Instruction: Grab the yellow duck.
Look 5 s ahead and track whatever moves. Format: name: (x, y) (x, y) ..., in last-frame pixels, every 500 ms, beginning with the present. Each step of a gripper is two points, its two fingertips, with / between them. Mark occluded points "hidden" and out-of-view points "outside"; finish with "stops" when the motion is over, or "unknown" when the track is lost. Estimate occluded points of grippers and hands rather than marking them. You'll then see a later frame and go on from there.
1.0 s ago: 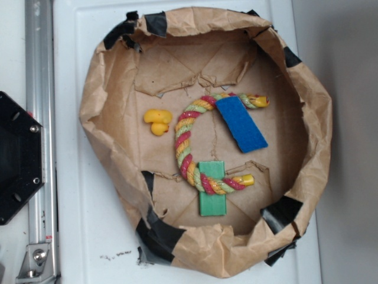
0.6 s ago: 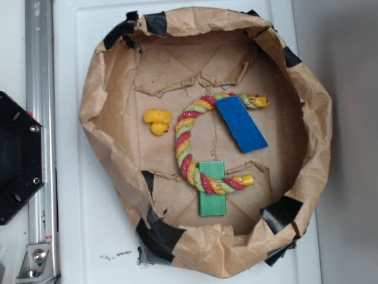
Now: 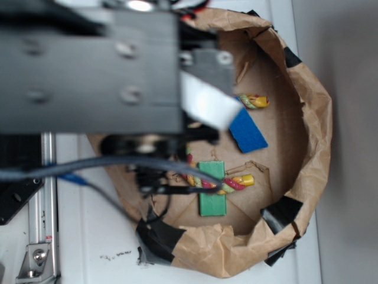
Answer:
black robot gripper: (155, 74)/(155, 148) (186, 86)/(184, 140) (188, 88)/(185, 138) (181, 86)/(179, 137) (169, 84)/(168, 135) (158, 82)/(158, 132) (152, 80)/(153, 130) (146, 77)/(148, 128) (159, 77)/(158, 127) (167, 85)/(163, 134) (170, 89)/(167, 137)

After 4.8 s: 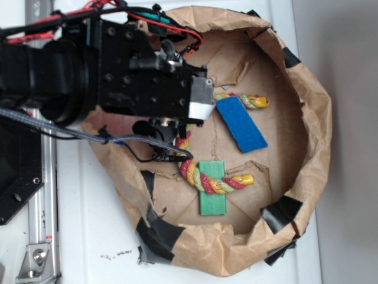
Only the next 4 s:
yellow rubber duck: hidden hidden (163, 120) hidden hidden hidden (157, 126) (150, 126) (161, 121)
multicolored twisted rope: (209, 142) (213, 145) stops
black robot gripper: (169, 88)/(165, 136) (170, 91)/(170, 138) (171, 99)/(171, 147) (159, 99)/(158, 149) (157, 99)/(156, 148) (159, 101)/(158, 146) (162, 115)/(162, 137) (156, 115)/(155, 137) (167, 110)/(166, 133)

